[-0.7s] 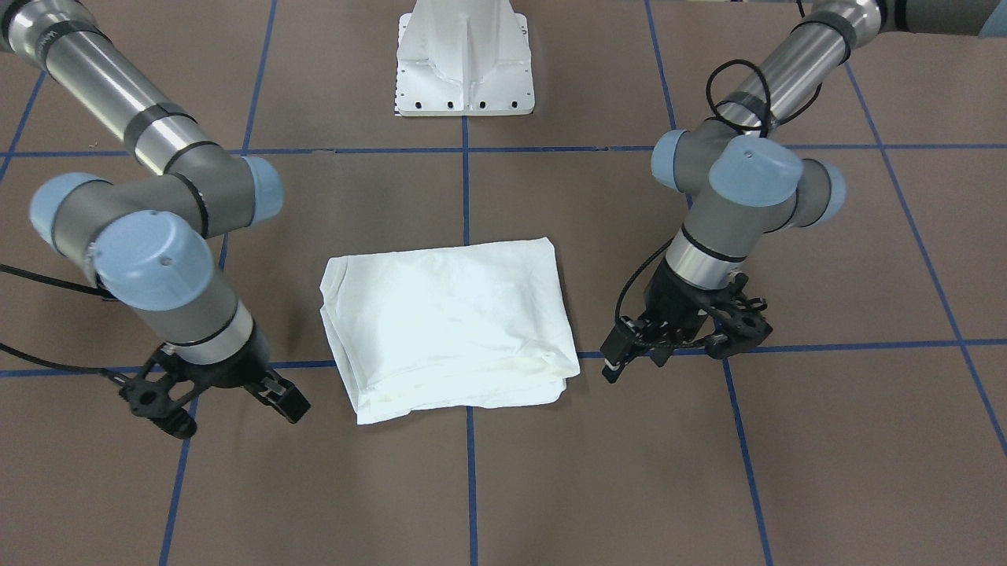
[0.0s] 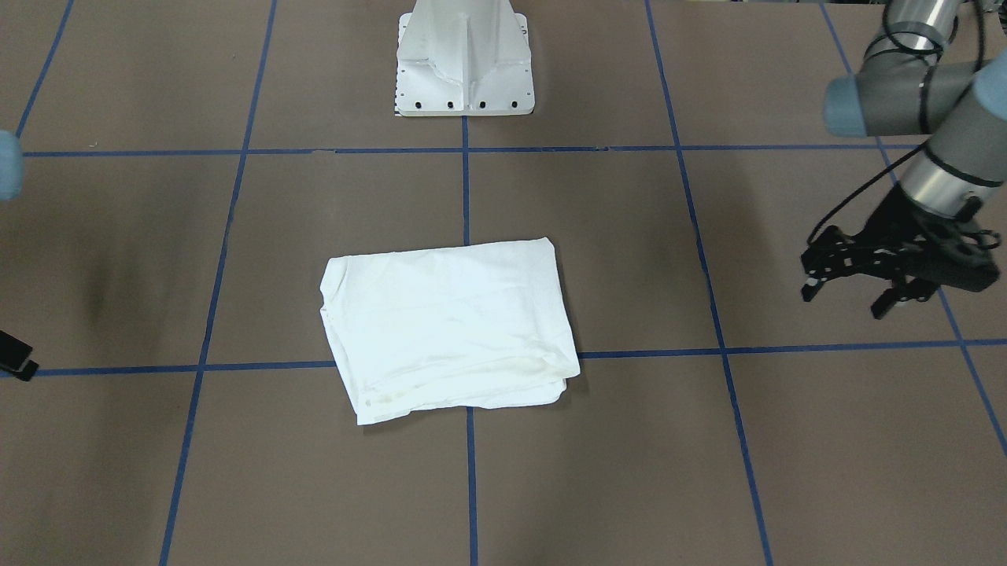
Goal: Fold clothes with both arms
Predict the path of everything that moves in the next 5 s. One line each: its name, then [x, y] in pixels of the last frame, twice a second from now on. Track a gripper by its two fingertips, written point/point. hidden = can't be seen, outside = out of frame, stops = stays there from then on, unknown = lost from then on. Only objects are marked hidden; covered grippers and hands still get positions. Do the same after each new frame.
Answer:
robot's left gripper: [870, 315]/[806, 299] outside outside outside outside outside outside outside stops
robot's right gripper: [33, 374]/outside outside outside outside outside outside outside outside outside outside outside

